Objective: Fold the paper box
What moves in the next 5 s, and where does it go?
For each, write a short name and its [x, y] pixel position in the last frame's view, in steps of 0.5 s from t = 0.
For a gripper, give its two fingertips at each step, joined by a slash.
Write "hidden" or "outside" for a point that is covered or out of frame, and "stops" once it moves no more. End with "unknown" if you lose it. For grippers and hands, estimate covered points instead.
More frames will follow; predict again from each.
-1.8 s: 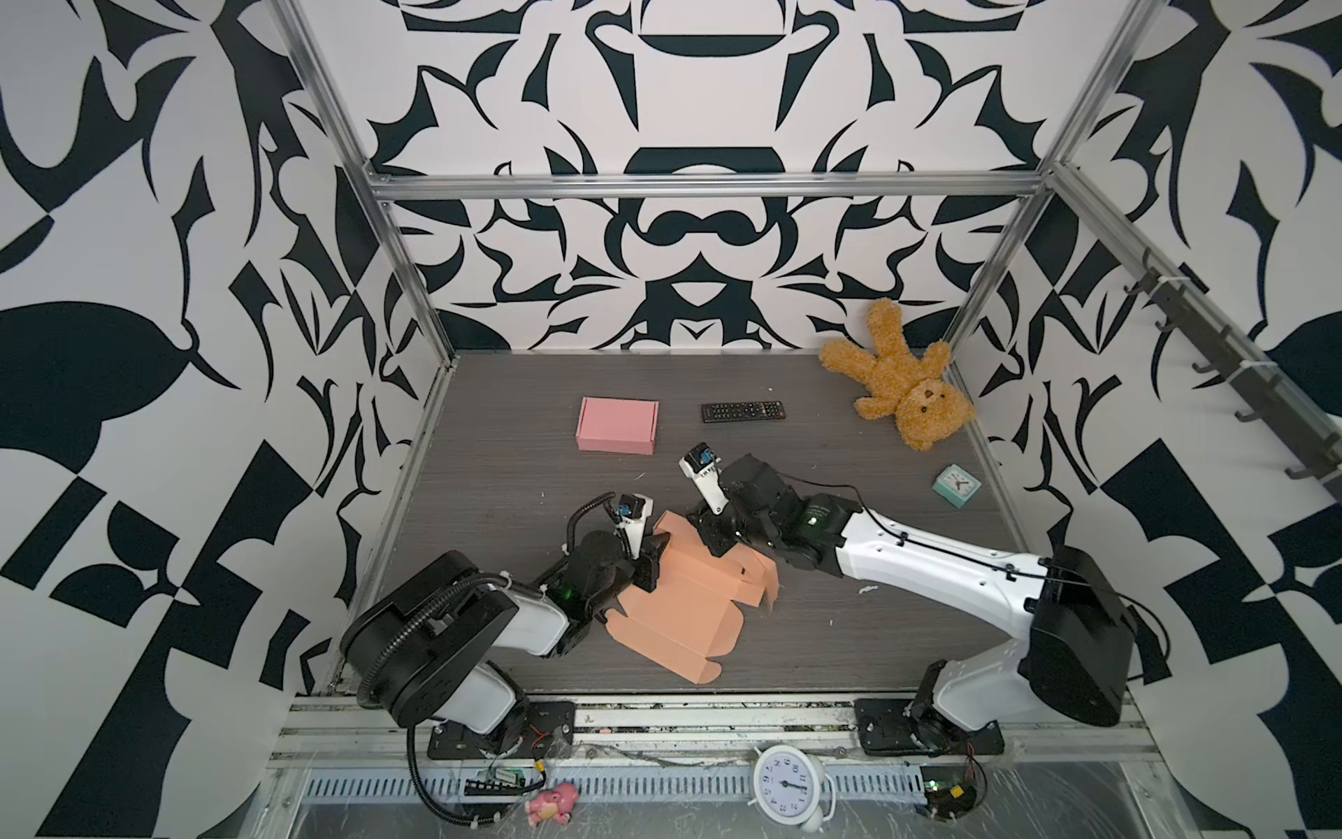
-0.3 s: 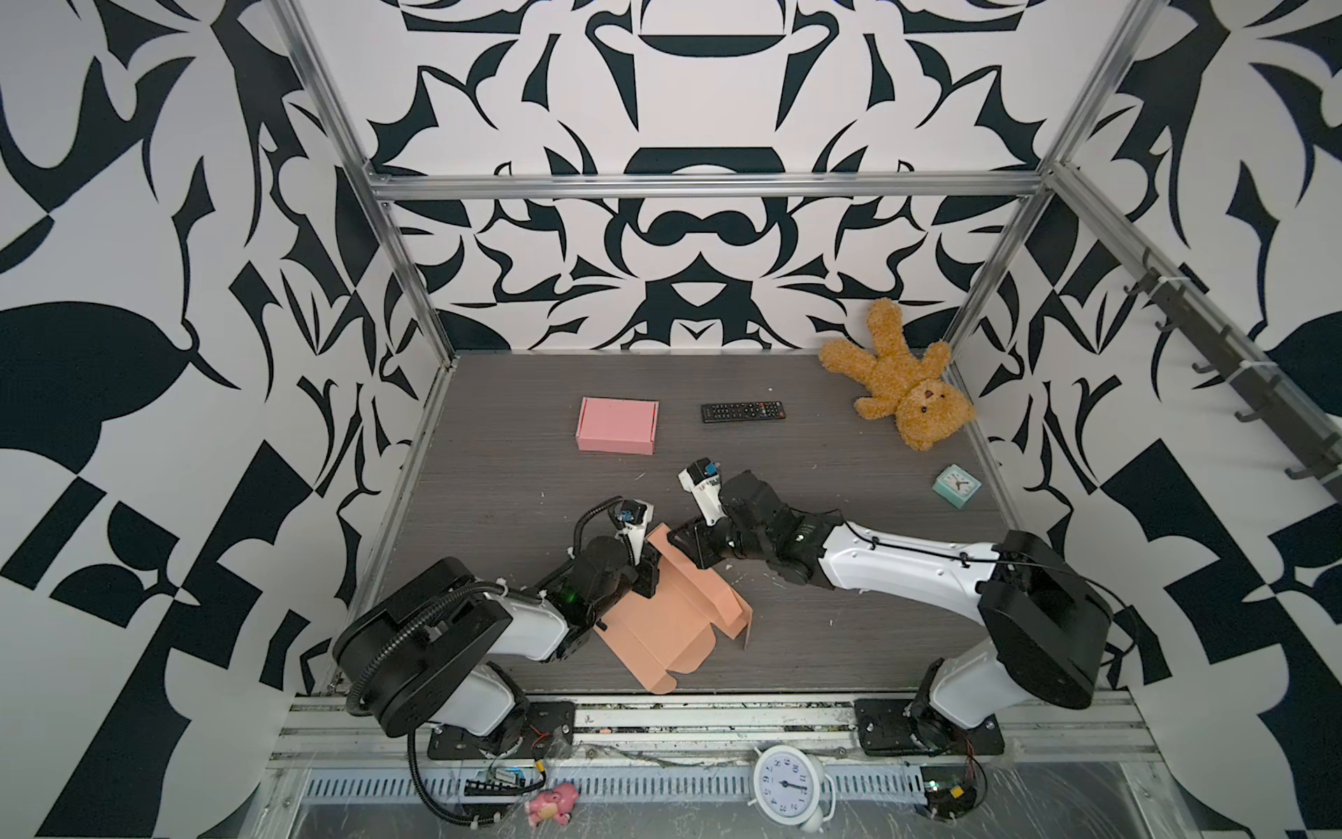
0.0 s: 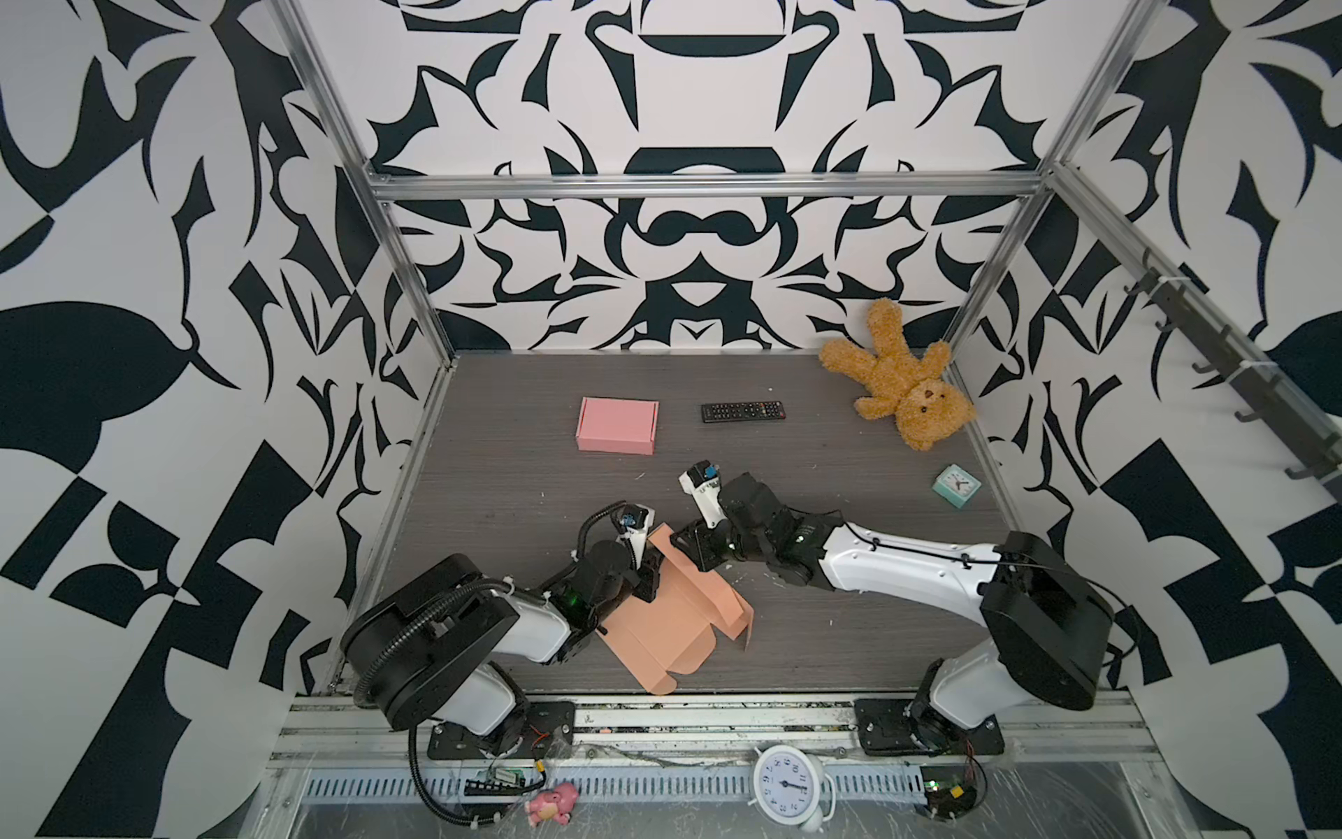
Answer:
salmon paper box: [673, 608] [673, 608] [672, 606] [674, 606] [676, 602] [680, 590] [684, 582] [686, 581] [681, 560] [675, 546] [672, 542]
robot's left gripper: [651, 541]/[666, 547] [650, 542]/[661, 547] [647, 540]/[660, 545] [644, 537]/[654, 542] [645, 539]/[653, 542] [643, 529]/[651, 531] [641, 529]/[648, 529] [641, 529]/[648, 529] [636, 519]/[643, 519] [605, 494]/[611, 493] [610, 499]/[615, 498]
robot's right gripper: [671, 540]/[680, 536] [670, 540]/[678, 536] [666, 541]/[674, 538] [669, 539]/[677, 535] [682, 540]/[692, 535] [729, 527]/[730, 527] [741, 528]/[742, 528] [729, 524]/[729, 524] [729, 518]/[730, 517] [735, 533]/[735, 533] [730, 510]/[731, 510]

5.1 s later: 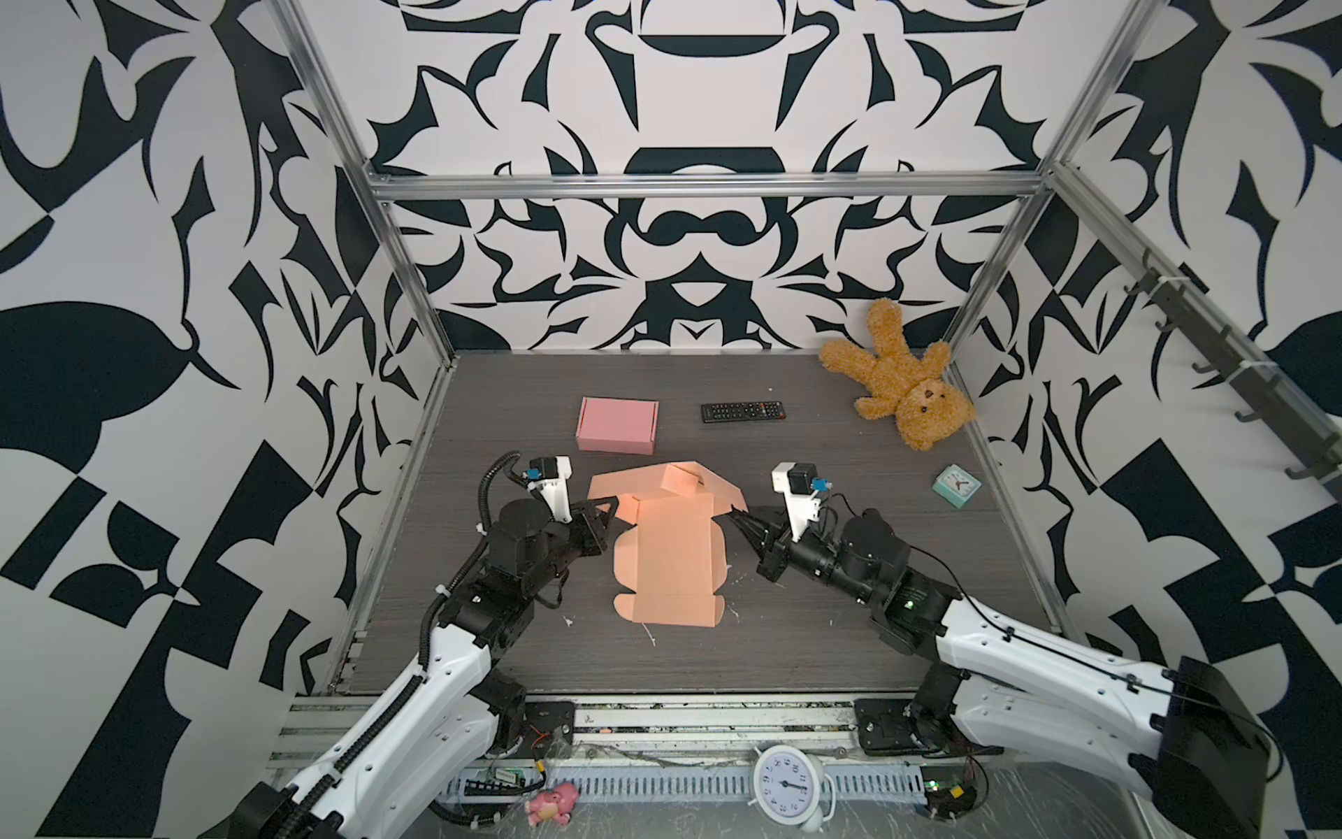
salmon paper box: [671, 541] [671, 543] [666, 552] [663, 563] [661, 574] [661, 580] [662, 586] [664, 585] [667, 573] [667, 567] [669, 558]
robot's left gripper: [611, 501]/[616, 499] [615, 507]/[620, 505] [615, 507]/[620, 505] [608, 514]/[614, 513] [610, 521]/[616, 521] stops
robot's right gripper: [729, 509]/[729, 509] [716, 506]/[717, 506] [709, 509]/[714, 505] [738, 524]/[743, 517] [741, 526]/[749, 515] [727, 552]/[732, 537] [720, 554]/[723, 543] [713, 542]/[716, 536] [695, 538]/[702, 529] [692, 530]/[707, 515] [686, 517]/[699, 504]

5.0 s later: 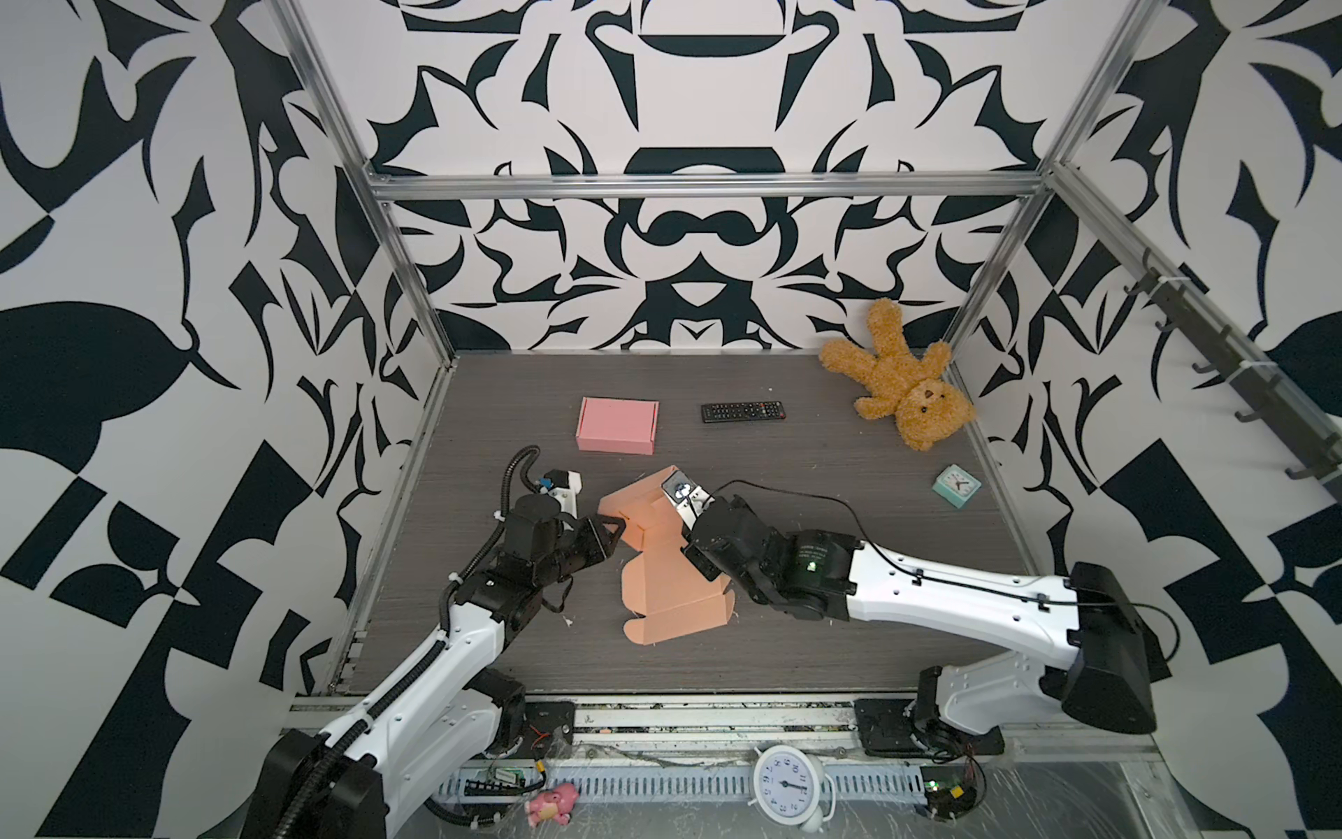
salmon paper box: [669, 558] [673, 541] [674, 537] [674, 533] [675, 529] [676, 524] [677, 522] [676, 525] [673, 533] [674, 529] [675, 517]
robot's right gripper: [686, 517]/[699, 504] [679, 496]/[692, 483] [677, 489]/[691, 473] [677, 478]/[685, 468] [679, 469]/[682, 466] [678, 467]/[682, 462] [684, 461]/[685, 460] [677, 463]/[679, 460] [674, 490]/[683, 477] [681, 474]/[686, 467] [679, 457]/[680, 456]

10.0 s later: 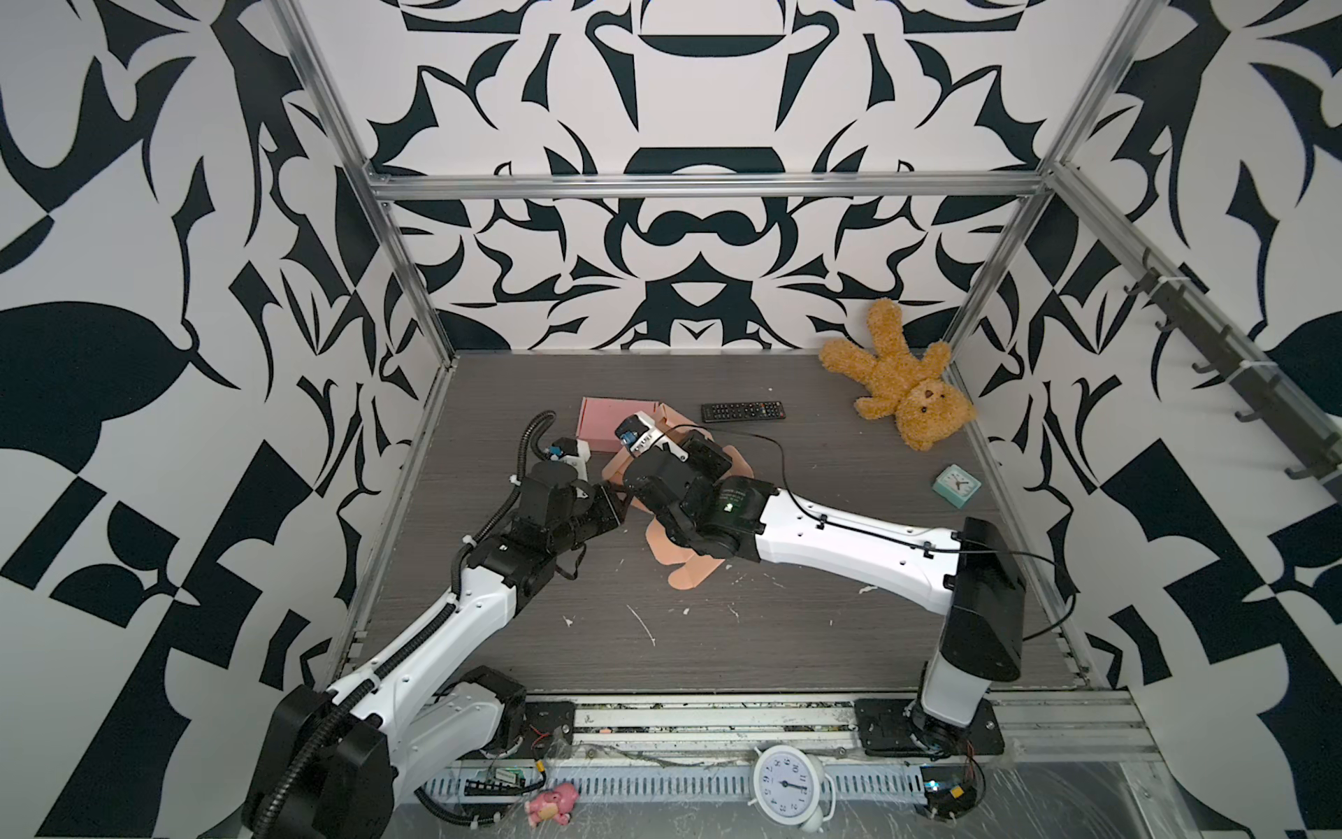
salmon paper box: [679, 493] [681, 490] [683, 492] [681, 500] [684, 524] [694, 551] [700, 568] [693, 572] stops
robot's left gripper: [628, 494]/[633, 492] [626, 498]/[632, 495] [626, 497]/[632, 494] [627, 494]/[633, 492] [630, 491]/[636, 489] [643, 506]/[650, 506] [669, 522]/[676, 524] [669, 520]/[676, 523] [666, 516]/[673, 519] [664, 518]/[677, 522] [658, 530]/[681, 537]
robot's right gripper: [689, 437]/[689, 436] [677, 431]/[678, 430] [677, 432]/[679, 431] [678, 441]/[686, 432] [674, 477]/[704, 447] [709, 468]/[746, 443] [716, 502]/[749, 482] [704, 515]/[733, 501] [705, 537]/[730, 526] stops

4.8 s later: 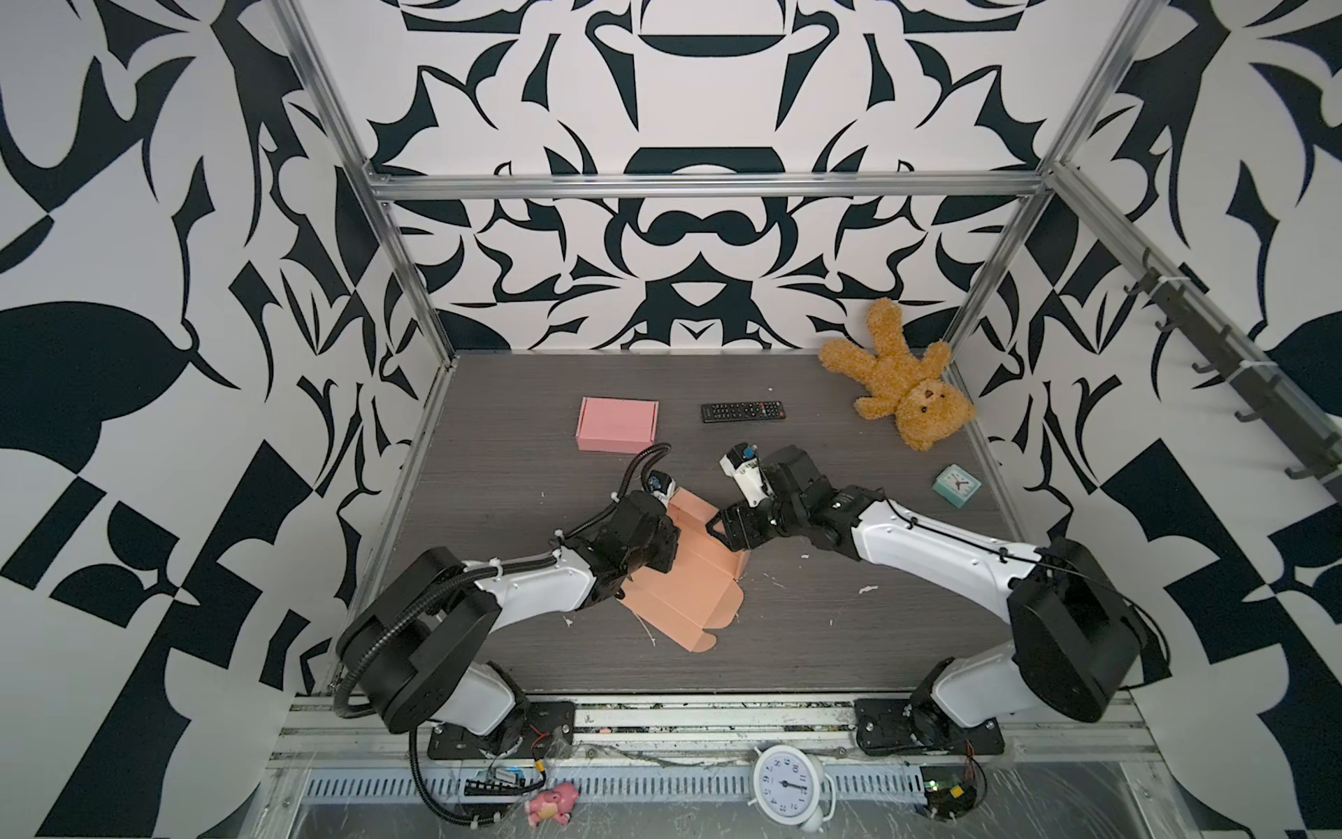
salmon paper box: [686, 568] [690, 561] [692, 547] stops
robot's left gripper: [658, 526]/[679, 533] [648, 545]/[674, 552] [630, 558]/[656, 558] [623, 558]/[652, 551] [638, 562]/[656, 554] [648, 557]/[656, 553] [650, 552]/[653, 550] [647, 530]/[649, 529] [645, 526]/[646, 525] [652, 519]/[654, 519] [661, 514]/[663, 515]
robot's right gripper: [708, 529]/[736, 516] [708, 533]/[734, 520] [724, 517]/[742, 512] [731, 519]/[747, 517] [732, 519]/[748, 517] [734, 522]/[750, 520] [734, 522]/[759, 519] [752, 524]/[783, 517] [762, 528]/[795, 518] [753, 519]/[781, 502] [732, 517]/[753, 490]

